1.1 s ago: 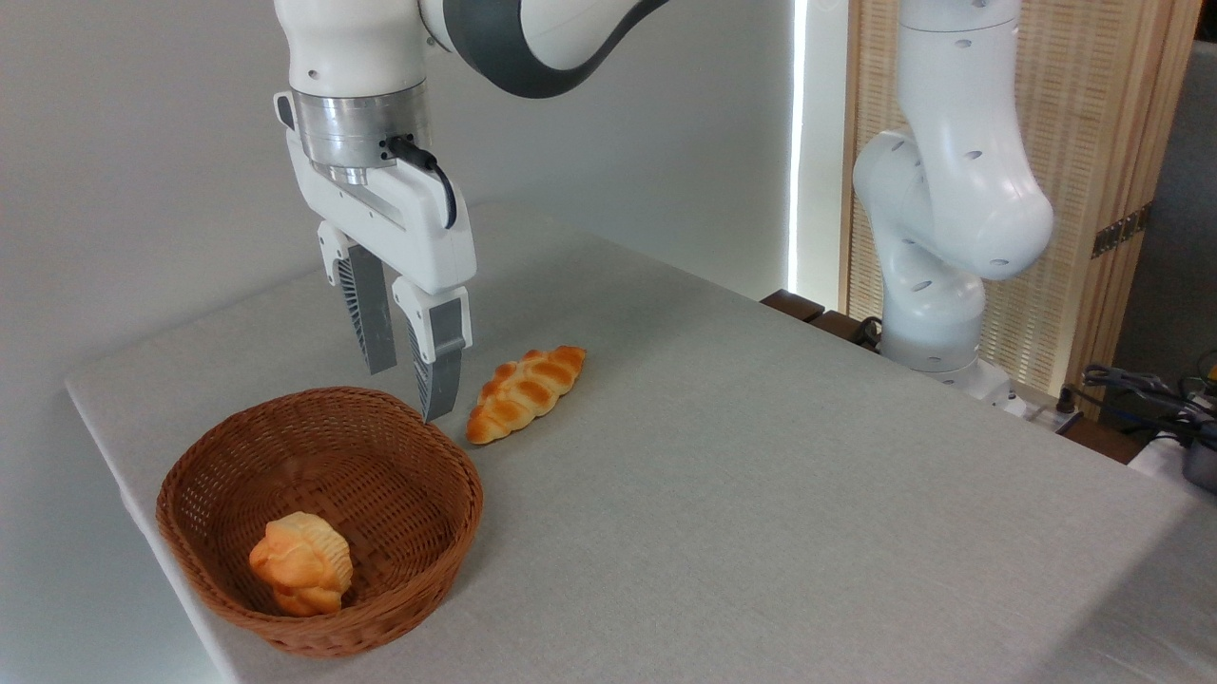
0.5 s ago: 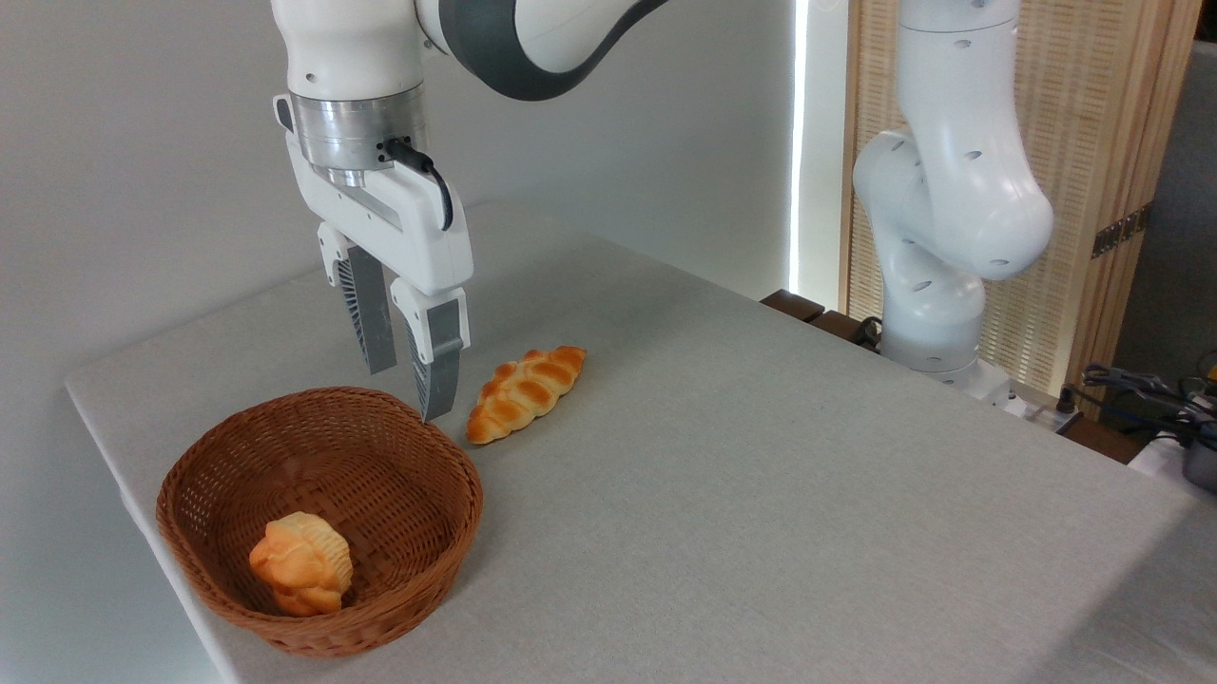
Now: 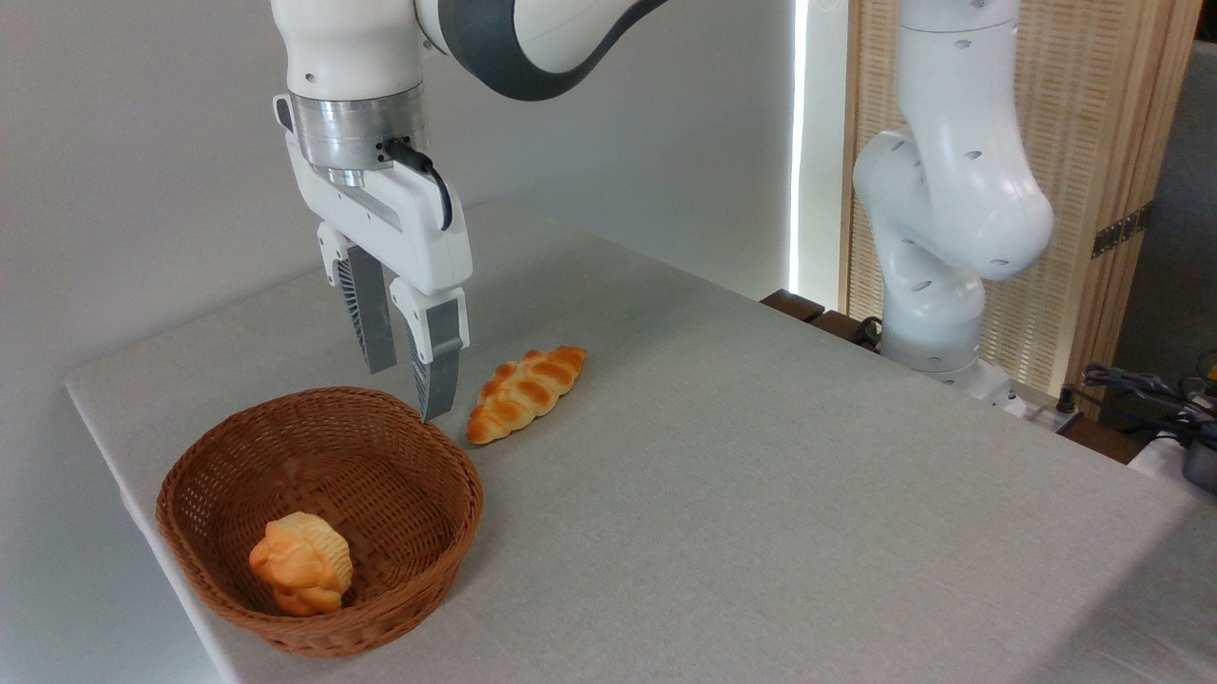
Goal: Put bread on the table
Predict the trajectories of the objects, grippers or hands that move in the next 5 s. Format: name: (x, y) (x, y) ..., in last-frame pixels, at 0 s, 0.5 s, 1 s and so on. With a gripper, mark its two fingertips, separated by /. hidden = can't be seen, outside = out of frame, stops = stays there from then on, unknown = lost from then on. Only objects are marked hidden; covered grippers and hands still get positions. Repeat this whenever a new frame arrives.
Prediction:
round orange bread roll: (302, 562) (302, 562) (302, 562) (302, 562) (307, 562) (320, 559) (355, 536) (419, 484) (483, 432) (529, 400) (566, 397)
robot gripper: (382, 371)/(437, 416) (382, 371)/(437, 416) (376, 374)/(431, 420) (331, 408)/(382, 461) (276, 489)/(327, 545) (292, 533)/(342, 591) (327, 524)/(371, 580) (392, 476)/(433, 520) (457, 428)/(495, 460) (506, 399)/(541, 424) (511, 393)/(550, 423)

